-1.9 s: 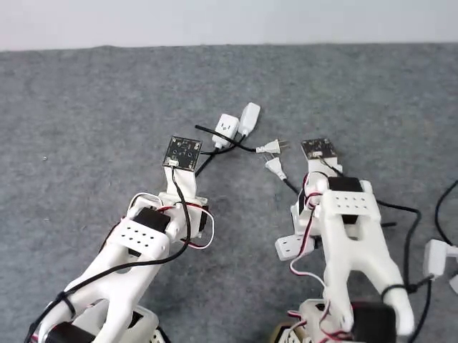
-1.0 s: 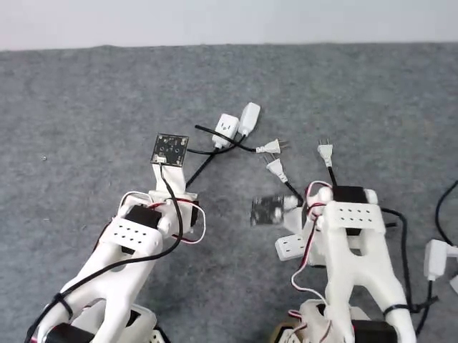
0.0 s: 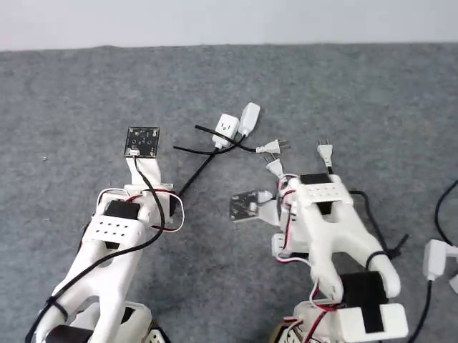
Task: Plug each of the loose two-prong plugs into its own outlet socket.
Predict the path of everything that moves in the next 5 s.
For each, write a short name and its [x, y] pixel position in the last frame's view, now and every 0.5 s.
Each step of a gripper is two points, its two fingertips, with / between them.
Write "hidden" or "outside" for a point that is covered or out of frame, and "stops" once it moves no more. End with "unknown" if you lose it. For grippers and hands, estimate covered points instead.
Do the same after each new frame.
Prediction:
white outlet socket with black cord: [313, 250] [251, 229] [233, 226] [236, 224] [236, 224] [237, 224] [237, 225] [236, 227] [232, 230] [217, 245] [208, 254]
white two-prong plug with black cord: [293, 188] [263, 197] [259, 199] stops
left gripper: [166, 211]/[154, 210] [165, 208]/[154, 211] [169, 210]/[156, 212] [199, 210]/[178, 212] [235, 205]/[209, 210] [240, 203]/[215, 207] [245, 200]/[222, 204] [245, 199]/[223, 202] [242, 200]/[220, 202] [225, 216]/[204, 218] [215, 226]/[195, 228]
right gripper: [298, 255]/[293, 232] [240, 212]/[262, 207] [218, 208]/[240, 204] [247, 199]/[269, 196] [293, 185]/[313, 188] [294, 184]/[314, 188] [296, 183]/[316, 187] [295, 184]/[314, 188] [291, 187]/[311, 190] [274, 197]/[294, 197] [251, 213]/[271, 213]

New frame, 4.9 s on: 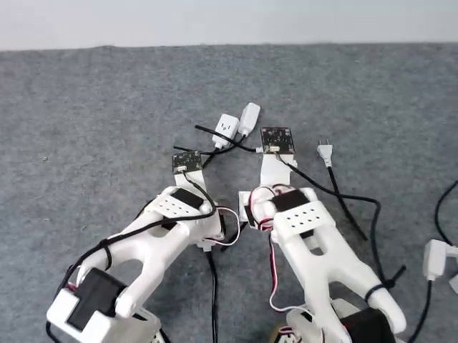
white outlet socket with black cord: [208, 254] [205, 253] [205, 250] [204, 248] stops
white two-prong plug with black cord: [258, 199] [258, 199] [258, 199] [256, 198] [253, 196] [270, 193] [288, 190] [290, 210] [313, 253] [313, 258] [313, 258]
left gripper: [215, 226]/[195, 229] [215, 226]/[195, 227] [215, 223]/[195, 225] [214, 222]/[194, 222] [213, 218]/[191, 220] [213, 213]/[184, 220] [213, 208]/[177, 219] [212, 211]/[175, 222] [212, 217]/[175, 226] [214, 225]/[176, 229] [218, 230]/[180, 229]
right gripper: [253, 214]/[272, 214] [247, 210]/[267, 209] [247, 208]/[266, 207] [247, 207]/[263, 206] [249, 204]/[260, 203] [267, 200]/[277, 198] [285, 196]/[294, 194] [272, 181]/[292, 173] [279, 168]/[299, 162] [306, 220]/[326, 209] [304, 248]/[322, 235]

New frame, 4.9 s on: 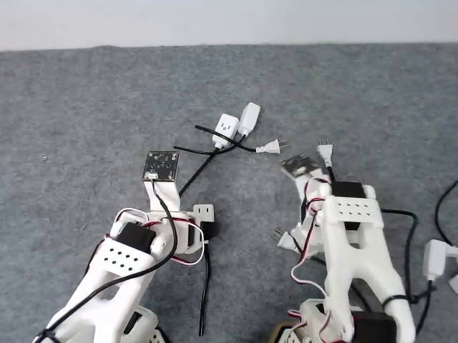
white two-prong plug with black cord: [313, 258] [313, 258] [313, 258] [313, 258] [312, 258] [305, 260] [298, 263] [299, 264] [299, 266] [300, 265] [302, 253]
left gripper: [218, 230]/[180, 229] [218, 230]/[180, 229] [218, 231]/[180, 230] [218, 232]/[180, 231] [219, 233]/[180, 231] [219, 234]/[180, 231] [220, 235]/[181, 232] [222, 239]/[183, 234] [224, 242]/[185, 236] stops
right gripper: [303, 247]/[321, 234] [308, 253]/[324, 239] [310, 248]/[328, 242] [311, 236]/[331, 242] [299, 235]/[320, 245] [285, 241]/[307, 250] [281, 252]/[302, 254] [294, 265]/[307, 256] [307, 278]/[313, 257] [315, 280]/[322, 266] [320, 274]/[327, 264]

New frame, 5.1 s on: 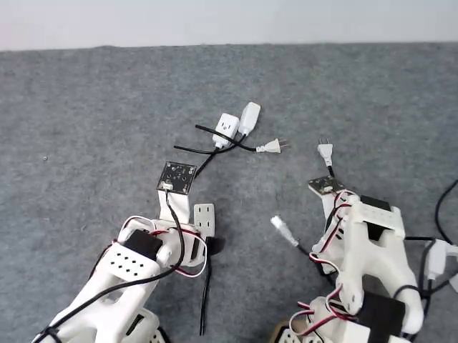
white two-prong plug with black cord: [302, 249] [303, 250] [302, 250] [297, 248] [290, 259] hidden [292, 262] stops
right gripper: [321, 273]/[328, 263] [324, 233]/[336, 225] [303, 238]/[315, 227] [283, 240]/[296, 228] [273, 251]/[286, 239] [272, 273]/[285, 261] [306, 285]/[318, 274] [315, 283]/[327, 272] [315, 279]/[327, 266] [315, 274]/[328, 261] [307, 278]/[318, 264]

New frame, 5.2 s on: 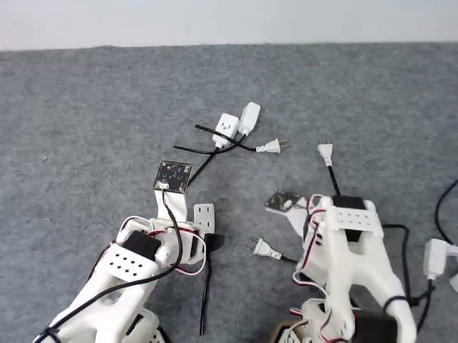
white two-prong plug with black cord: [292, 262] [298, 260] [303, 219] [300, 188] [299, 179] [298, 179] [297, 179] [295, 174] [281, 167] [270, 180] [264, 191]
white two-prong plug with black cord: [334, 181] [334, 181] [334, 181] hidden hidden hidden hidden hidden hidden hidden [322, 169]
left gripper: [224, 239]/[183, 236] [224, 239]/[183, 236] [224, 239]/[183, 236] [224, 239]/[183, 236] [224, 239]/[183, 236] [224, 239]/[183, 236] [224, 239]/[183, 236] [224, 240]/[183, 236] [224, 240]/[183, 236] [217, 233]/[178, 232] [213, 228]/[174, 229]
right gripper: [303, 280]/[313, 267] [323, 282]/[329, 272] [334, 233]/[338, 223] [327, 195]/[330, 184] [310, 181]/[318, 174] [292, 177]/[305, 178] [273, 172]/[292, 182] [272, 174]/[289, 183] [269, 180]/[284, 181] [262, 195]/[277, 192] [257, 206]/[272, 201]

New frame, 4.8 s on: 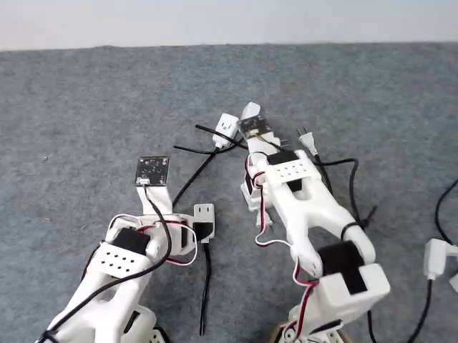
white two-prong plug with black cord: [264, 191] [263, 192] [262, 193] [262, 191] [253, 181] [216, 166] hidden hidden hidden [219, 177] [214, 179]
left gripper: [213, 228]/[174, 229] [213, 228]/[174, 229] [213, 228]/[174, 229] [208, 227]/[172, 229] [185, 223]/[164, 226] [171, 224]/[156, 224] [170, 231]/[157, 229] [170, 239]/[157, 233] [161, 240]/[148, 234] [148, 234]/[135, 232] [148, 234]/[135, 232]
right gripper: [257, 205]/[272, 200] [258, 208]/[273, 202] [255, 208]/[270, 203] [256, 209]/[271, 203] [251, 202]/[265, 196] [224, 203]/[237, 194] [216, 210]/[228, 200] [207, 217]/[219, 207] [204, 210]/[217, 202] [205, 195]/[221, 189] [203, 197]/[218, 191]

